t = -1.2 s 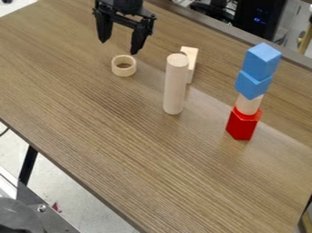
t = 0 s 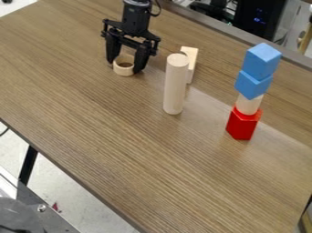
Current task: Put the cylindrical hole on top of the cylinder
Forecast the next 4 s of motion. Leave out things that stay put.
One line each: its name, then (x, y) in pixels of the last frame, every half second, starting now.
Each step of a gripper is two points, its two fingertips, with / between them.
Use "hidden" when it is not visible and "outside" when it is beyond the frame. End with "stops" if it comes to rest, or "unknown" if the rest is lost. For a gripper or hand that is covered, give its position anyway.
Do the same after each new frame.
wooden ring: (124, 65) (121, 57) (116, 33) (135, 28) (159, 39) (172, 48) (177, 53) (179, 58) (176, 77)
black robot gripper: (111, 64)/(136, 73) (107, 55)/(134, 65) (101, 31)/(129, 42) (119, 25)/(148, 38) (143, 34)/(171, 50) (156, 41)/(182, 59) (162, 47)/(188, 65) (163, 52)/(188, 71) (161, 57)/(189, 78)

